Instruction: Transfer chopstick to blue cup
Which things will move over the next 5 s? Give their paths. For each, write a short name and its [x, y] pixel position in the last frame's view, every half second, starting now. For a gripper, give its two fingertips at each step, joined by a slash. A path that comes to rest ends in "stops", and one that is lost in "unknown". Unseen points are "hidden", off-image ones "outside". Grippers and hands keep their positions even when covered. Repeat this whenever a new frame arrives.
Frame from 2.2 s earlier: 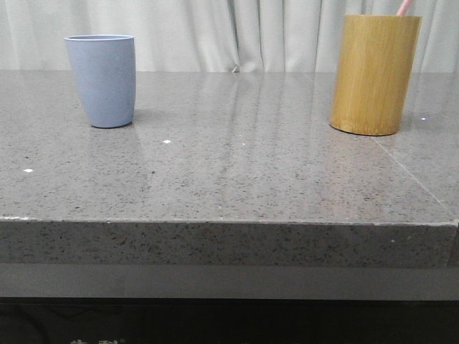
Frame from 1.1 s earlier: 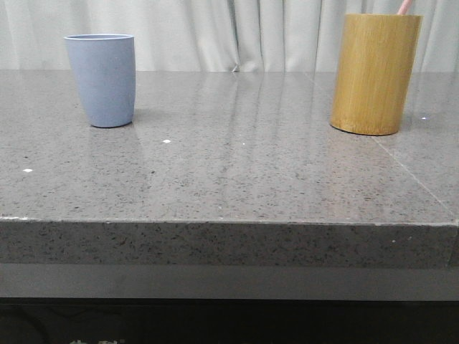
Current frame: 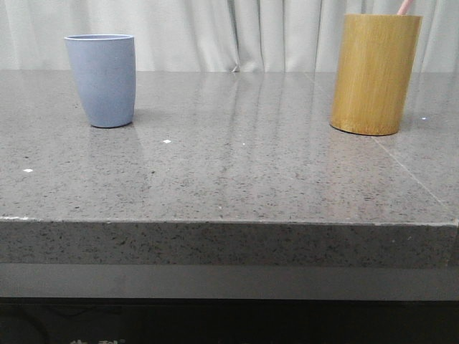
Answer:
blue cup: [104, 80] [104, 80] [104, 80] [104, 80] [104, 80] [104, 80] [105, 80] [166, 51] [221, 40] [246, 65] [261, 82]
black gripper: outside outside outside outside [45, 21]/[93, 23] [62, 54]/[100, 54] [71, 55]/[87, 54] outside outside outside [229, 47]/[247, 46]

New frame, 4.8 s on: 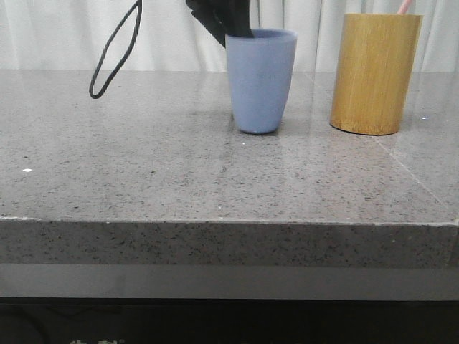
pink chopstick: [387, 40] [387, 40] [387, 40] [387, 40] [387, 40] [387, 40] [387, 40] [387, 40] [389, 33] [402, 14] hidden
black gripper: [232, 52]/[245, 51] [223, 39]/[252, 39] outside outside outside outside outside outside outside outside outside

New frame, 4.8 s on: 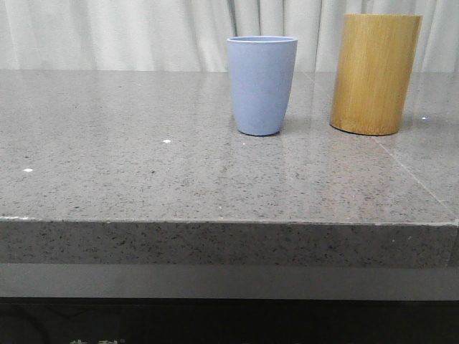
pink chopstick: hidden [305, 1] [296, 19] [288, 38] [284, 46] stops

